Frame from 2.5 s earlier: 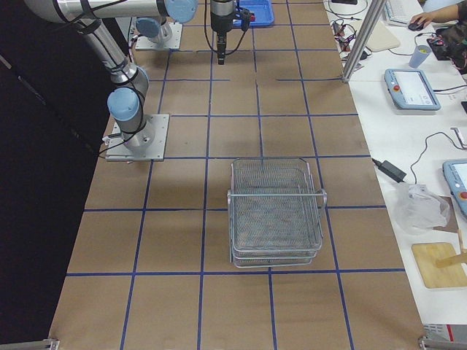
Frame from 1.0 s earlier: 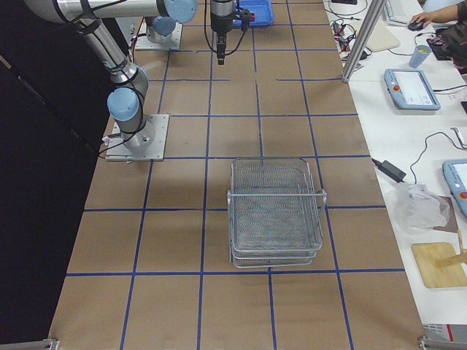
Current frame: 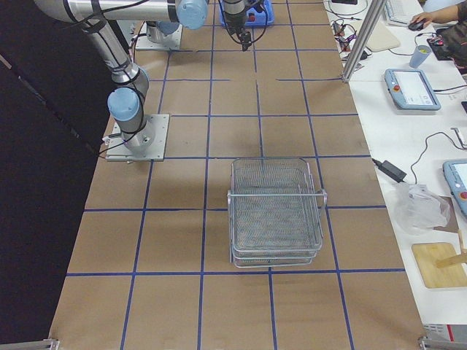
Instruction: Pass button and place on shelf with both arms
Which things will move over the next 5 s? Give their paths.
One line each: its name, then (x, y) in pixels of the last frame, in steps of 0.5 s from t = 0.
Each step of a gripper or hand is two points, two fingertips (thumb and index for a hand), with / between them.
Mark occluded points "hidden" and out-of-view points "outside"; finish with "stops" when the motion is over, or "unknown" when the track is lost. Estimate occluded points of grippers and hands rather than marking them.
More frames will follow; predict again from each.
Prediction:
robot's left gripper: (260, 10)/(246, 11) (259, 15)/(245, 15) (258, 16)/(247, 17) (257, 14)/(251, 15) (262, 9)/(256, 9) (266, 13)/(259, 13) (264, 22)/(257, 21) (256, 26)/(248, 26) (248, 28)/(240, 28) (249, 27)/(240, 27) (248, 24)/(239, 24)
robot's right gripper: (233, 36)/(244, 51) (241, 34)/(258, 46) (242, 34)/(261, 44) (237, 37)/(256, 46) (237, 34)/(256, 43) (237, 35)/(256, 43) (237, 35)/(257, 43) (239, 33)/(260, 39) (244, 27)/(265, 32) (240, 26)/(261, 32) (237, 23)/(259, 27)

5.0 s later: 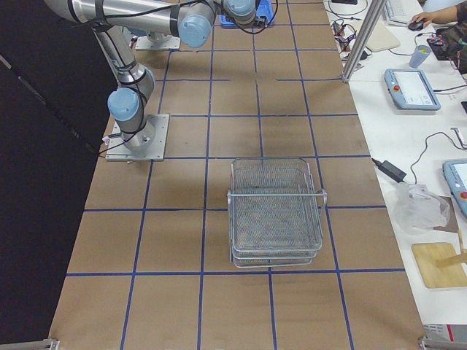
red push button: hidden hidden hidden hidden hidden hidden hidden hidden (247, 38) (249, 53) (252, 79)
human hand: (420, 28)/(410, 23) (420, 28)/(410, 23) (420, 28)/(410, 23) (420, 28)/(410, 23) (420, 28)/(410, 23) (420, 28)/(410, 23) (420, 28)/(410, 23) (420, 28)/(410, 23) (420, 28)/(410, 23) (425, 23)/(417, 19) (440, 17)/(435, 13)
robot's left gripper: (248, 24)/(239, 24) (248, 24)/(240, 24) (248, 23)/(239, 23) (247, 22)/(238, 22) (244, 21)/(235, 20) (244, 20)/(235, 20) (245, 20)/(234, 20) (250, 14)/(229, 15) (246, 4)/(226, 5) outside outside
robot's right gripper: (237, 22)/(258, 26) (233, 20)/(255, 23) (231, 19)/(253, 22) (230, 18)/(251, 21) (231, 18)/(249, 21) (235, 20)/(244, 21) (236, 20)/(244, 22) (236, 21)/(245, 22) (239, 31)/(247, 32) (247, 54)/(255, 56) (248, 82)/(257, 85)

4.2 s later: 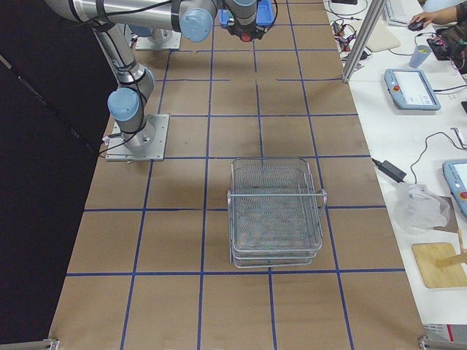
red push button: (247, 38) (251, 65) (252, 91) (258, 121) (264, 143) (267, 155) (267, 164) (266, 167) stops
human hand: (420, 28)/(410, 23) (430, 20)/(423, 16) (452, 16)/(449, 12) outside outside outside outside outside outside outside outside
robot's right gripper: (243, 40)/(252, 42) (249, 66)/(257, 68) (246, 94)/(255, 97) (251, 124)/(260, 128) (261, 146)/(269, 151) (259, 159)/(267, 164) (261, 166)/(269, 171) (259, 165)/(272, 173) (256, 160)/(274, 172) (239, 124)/(253, 140) (233, 83)/(236, 103)

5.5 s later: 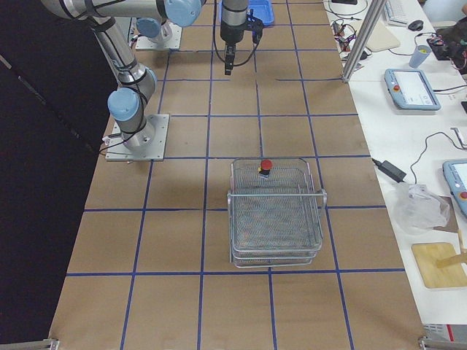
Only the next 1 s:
robot's right gripper: (229, 58)/(227, 74) (223, 52)/(221, 66) (222, 49)/(220, 64)

